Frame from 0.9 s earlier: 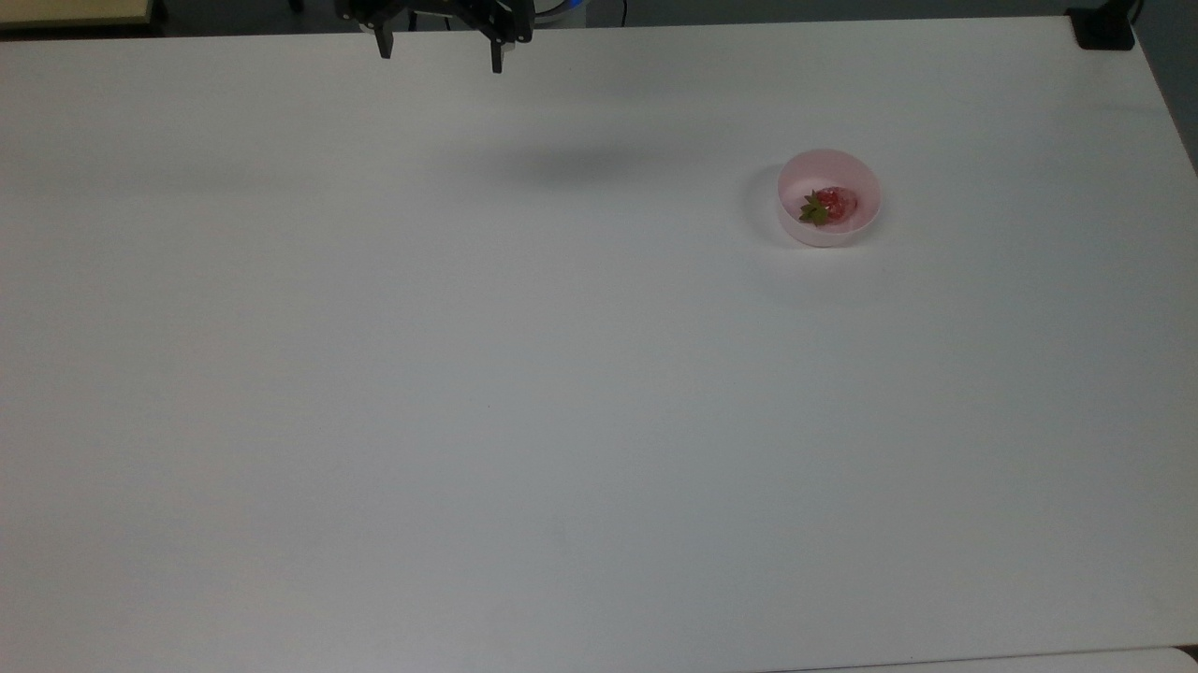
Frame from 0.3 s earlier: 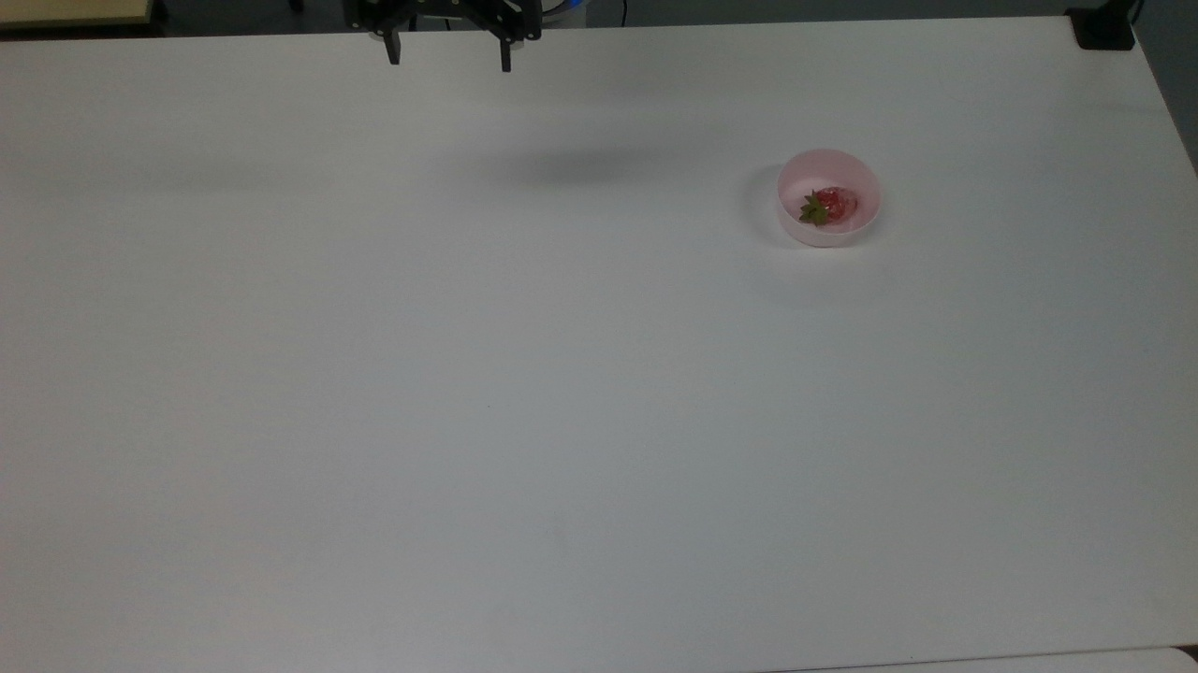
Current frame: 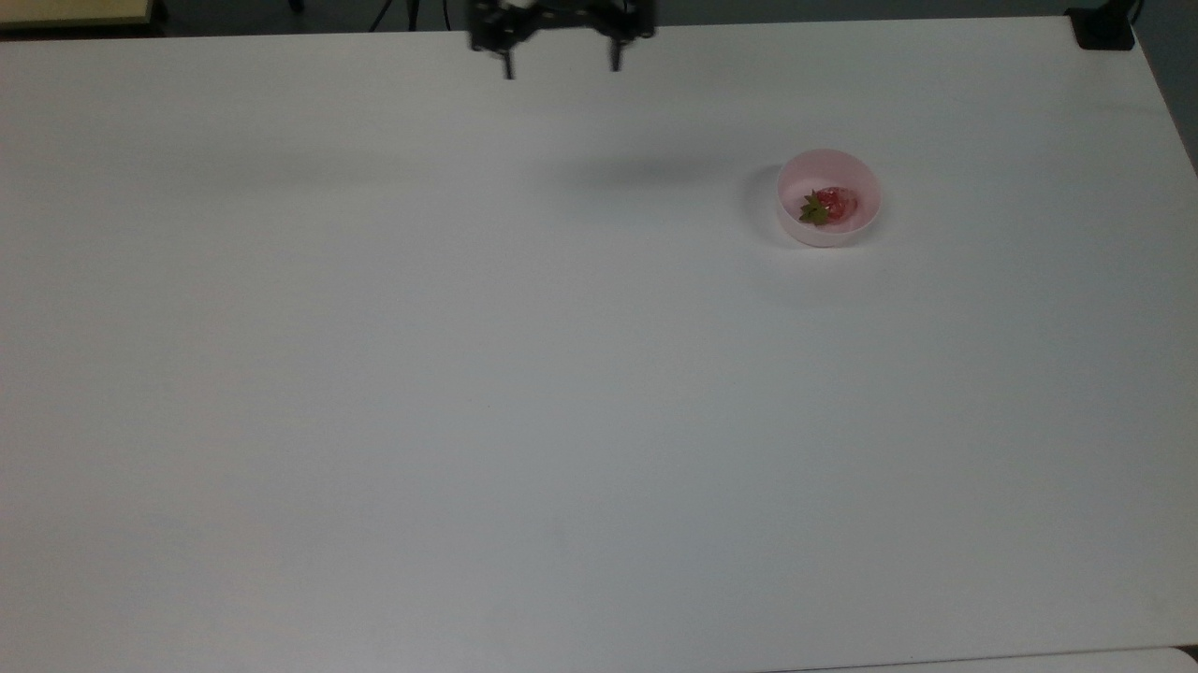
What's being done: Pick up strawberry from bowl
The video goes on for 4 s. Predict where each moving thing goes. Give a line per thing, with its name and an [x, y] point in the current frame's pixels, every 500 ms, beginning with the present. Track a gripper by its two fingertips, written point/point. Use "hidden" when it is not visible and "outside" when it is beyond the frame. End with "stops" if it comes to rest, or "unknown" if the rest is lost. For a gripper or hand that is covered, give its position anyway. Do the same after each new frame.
red strawberry with green leaves: [829, 206] [829, 206] [831, 206] [837, 208] [845, 213] [770, 244] [622, 300] [562, 330] [571, 320]
gripper: [504, 83]/[599, 76] [746, 161]/[819, 149] [800, 205]/[857, 196] [812, 219]/[860, 211] [822, 222]/[849, 217] [794, 236]/[826, 232] [554, 318]/[587, 318] [541, 334]/[594, 332] [455, 218]/[548, 223]

